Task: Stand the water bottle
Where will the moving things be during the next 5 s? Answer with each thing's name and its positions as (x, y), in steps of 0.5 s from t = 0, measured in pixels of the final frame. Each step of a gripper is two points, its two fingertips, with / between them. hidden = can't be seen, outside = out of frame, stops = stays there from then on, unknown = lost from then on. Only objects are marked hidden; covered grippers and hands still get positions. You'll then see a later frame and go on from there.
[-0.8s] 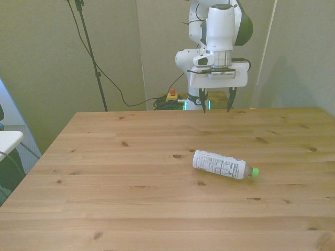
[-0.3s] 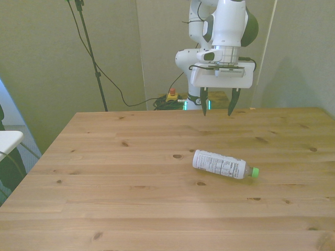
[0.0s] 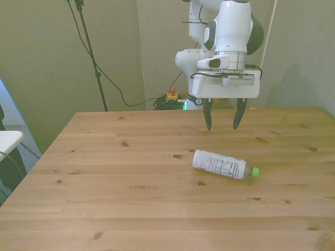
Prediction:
white-labelled bottle with green cap: (224, 165) (224, 165) (224, 165) (224, 164) (224, 163) (225, 162) (225, 162) (226, 161) (226, 163) (207, 164) (188, 164)
robot gripper: (209, 131)/(234, 129) (222, 140)/(245, 136) (235, 161)/(253, 152) (248, 183)/(260, 168) (249, 186)/(260, 170) (248, 185)/(260, 169) (251, 181)/(260, 170) (253, 179)/(260, 173) (250, 184)/(260, 180) (220, 166)/(234, 168) (191, 149)/(209, 155)

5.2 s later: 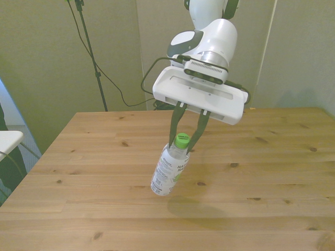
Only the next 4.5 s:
white-labelled bottle with green cap: (171, 166) (200, 183) (214, 191) (216, 191) (214, 188) stops
robot gripper: (169, 148)/(186, 154) (199, 163)/(217, 167) (213, 170)/(231, 173) (213, 170)/(232, 172) (207, 168)/(234, 171) (198, 155)/(238, 159) (198, 129)/(236, 131) (202, 119)/(234, 117) (206, 128)/(236, 123) (206, 129)/(236, 124)

